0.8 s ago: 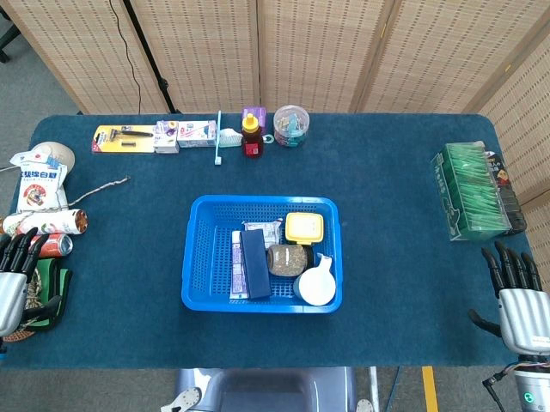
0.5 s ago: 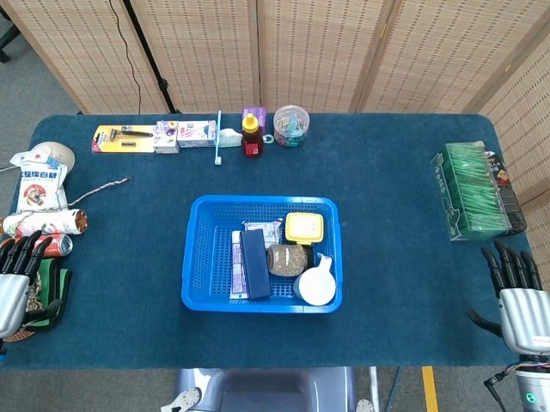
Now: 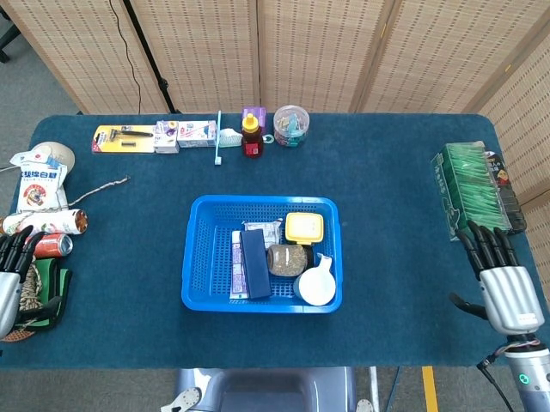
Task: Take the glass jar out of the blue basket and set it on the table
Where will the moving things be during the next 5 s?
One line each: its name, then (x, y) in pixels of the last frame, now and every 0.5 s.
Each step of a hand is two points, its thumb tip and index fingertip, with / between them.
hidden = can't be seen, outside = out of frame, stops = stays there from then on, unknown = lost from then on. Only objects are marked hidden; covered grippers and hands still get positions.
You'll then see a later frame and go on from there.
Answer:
glass jar with black lid: (290, 260) (290, 260) (290, 260) (290, 260) (290, 260) (290, 260) (290, 260) (290, 260) (288, 260) (279, 257) (291, 225)
left robot hand: (59, 298)/(42, 233) (57, 296)/(40, 231) (55, 296)/(35, 230) (54, 294)/(34, 229) (52, 292)/(32, 226) stops
right robot hand: (451, 295)/(457, 232) (381, 282)/(365, 214) (333, 282)/(309, 219) (291, 283)/(262, 223) (271, 282)/(245, 224) (276, 277)/(252, 223) (281, 276)/(262, 229) (285, 275)/(267, 235) (286, 275)/(268, 237) (280, 275)/(262, 233) (291, 248)/(277, 200)

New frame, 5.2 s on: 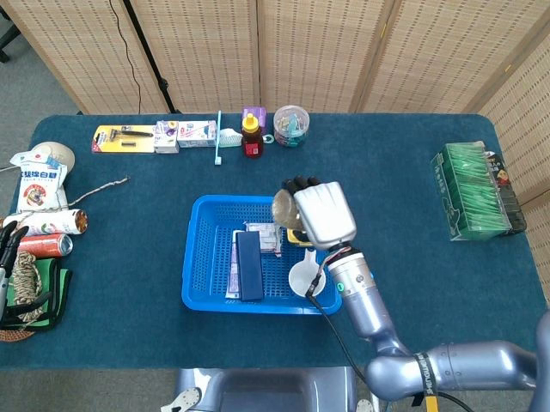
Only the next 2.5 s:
glass jar with black lid: (298, 209) (376, 197) (407, 219) (402, 231) (398, 232) (397, 234)
right robot hand: (297, 234)/(285, 184) (375, 223)/(368, 169) (405, 239)/(400, 192) (399, 250)/(392, 203) (396, 252)/(385, 200) (391, 250)/(384, 200)

